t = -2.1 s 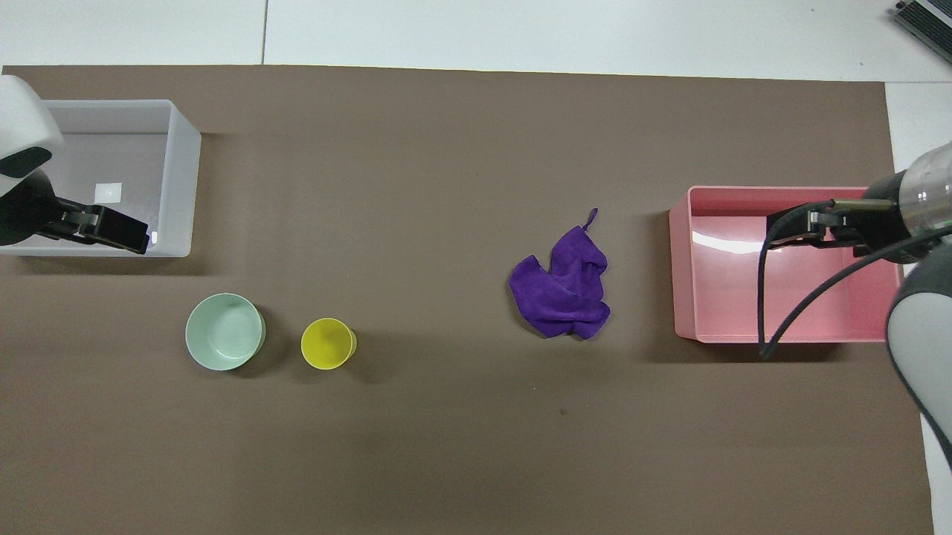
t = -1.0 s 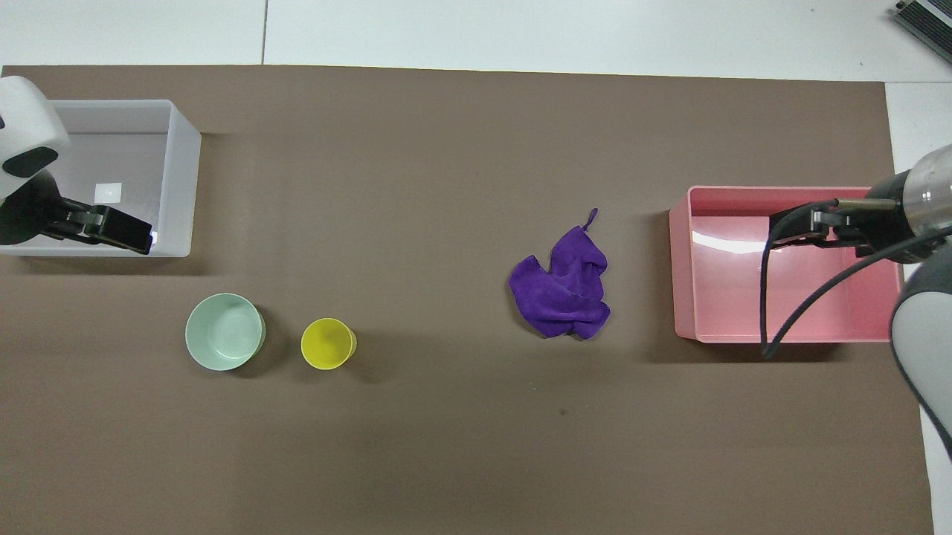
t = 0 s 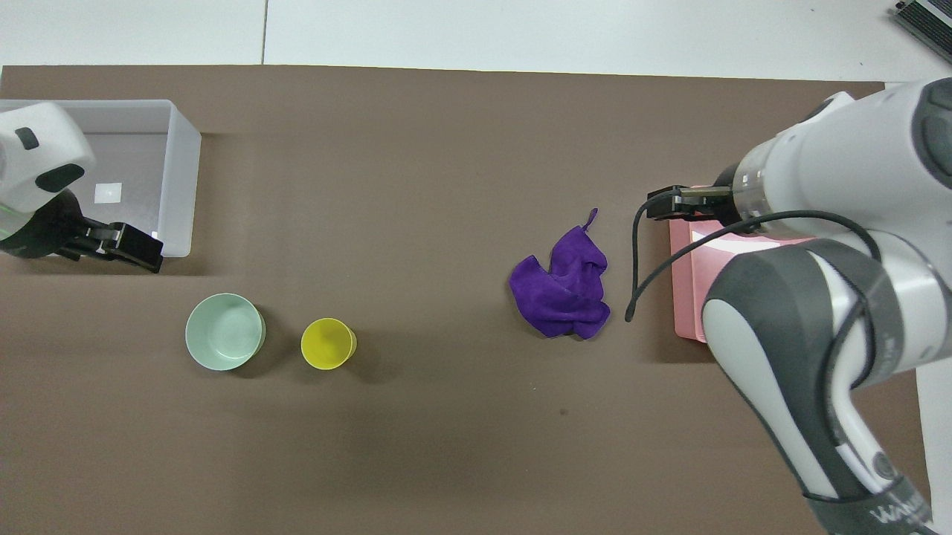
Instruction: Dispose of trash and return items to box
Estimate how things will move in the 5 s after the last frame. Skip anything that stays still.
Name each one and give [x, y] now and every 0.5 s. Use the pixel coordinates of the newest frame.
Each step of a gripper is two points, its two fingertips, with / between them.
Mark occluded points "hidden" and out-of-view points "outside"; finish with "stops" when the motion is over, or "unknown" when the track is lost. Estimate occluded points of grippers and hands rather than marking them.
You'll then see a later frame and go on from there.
mint green bowl: [225, 331] [225, 331] [225, 331] [224, 335] [188, 315] [111, 264] [71, 189] [92, 187] [110, 194] stops
purple cloth: [562, 287] [562, 287] [562, 287] [562, 287] [564, 286] [567, 283] [605, 278] [676, 270] [756, 277] [761, 288] [740, 288]
robot's left gripper: [155, 256]/[81, 245] [206, 317]/[148, 312] [232, 352]/[182, 350] [210, 348]/[193, 349] [167, 329]/[166, 329] [54, 252]/[52, 252] [41, 191]/[40, 192] [78, 199]/[77, 199] [91, 175]/[53, 184] [94, 164]/[30, 173] [247, 243]/[182, 243]
robot's right gripper: [734, 215]/[664, 212] [648, 230]/[586, 233] [615, 268]/[560, 273] [606, 277]/[553, 280] [595, 284]/[544, 288] [577, 287]/[554, 289] [612, 279]/[606, 279] [720, 267]/[714, 266] [790, 275]/[784, 273] [809, 284]/[783, 273] [852, 279]/[784, 257]

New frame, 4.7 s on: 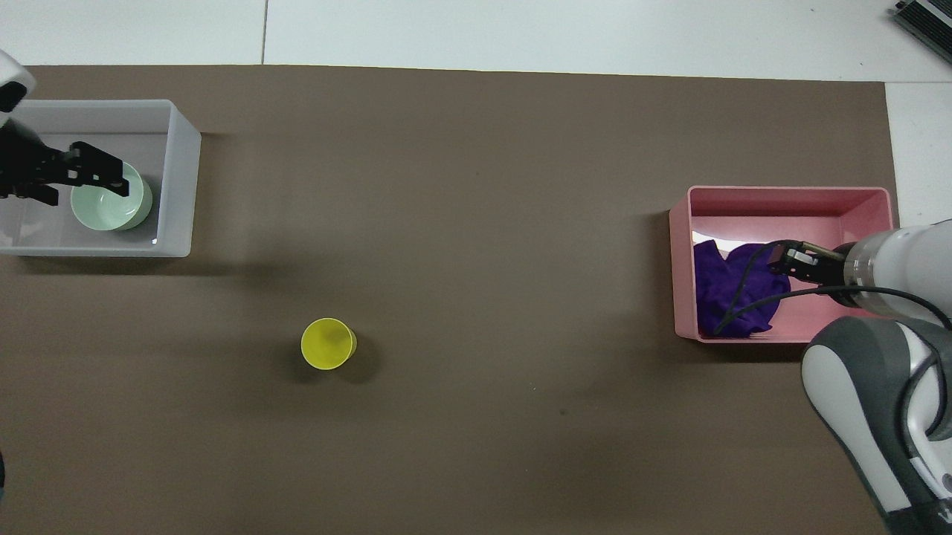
yellow cup: [329, 343] [329, 343] [329, 343] [330, 343] [324, 331] [307, 313] [163, 216] [88, 174] [62, 171] [85, 184] [101, 192]
robot's left gripper: [141, 189]/[75, 197] [309, 298]/[247, 293] [338, 349]/[286, 340] [321, 344]/[305, 341] [314, 331]/[313, 331] [248, 286]/[246, 286] [131, 208]/[130, 208] [58, 178]/[56, 179] [41, 175]/[39, 176] [71, 190]/[70, 190] [91, 181]/[62, 191]
robot's right gripper: [823, 285]/[777, 265] [872, 272]/[798, 253] [868, 258]/[787, 242] stops

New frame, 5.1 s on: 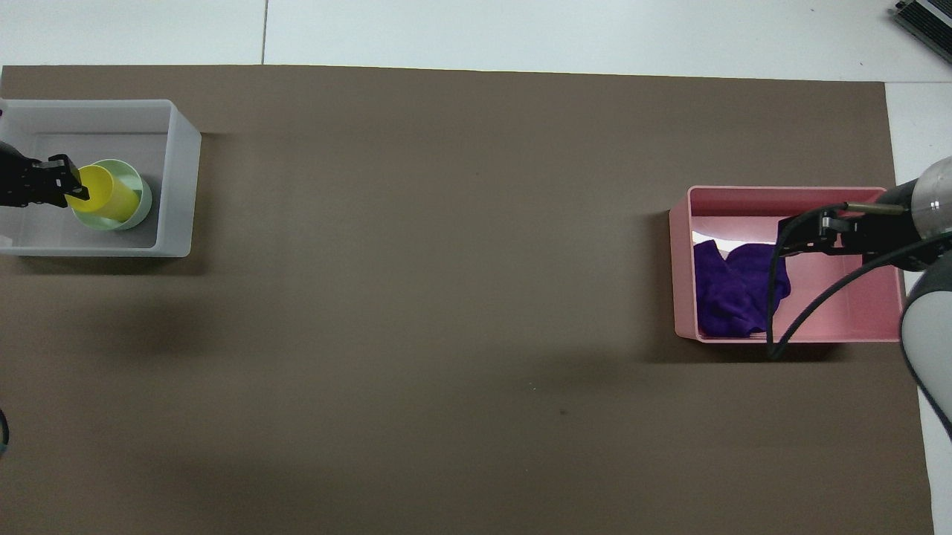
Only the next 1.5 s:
robot's left gripper: [93, 175]/[56, 187] [65, 142]/outside [124, 232]/[40, 231] [113, 237]/[28, 244]

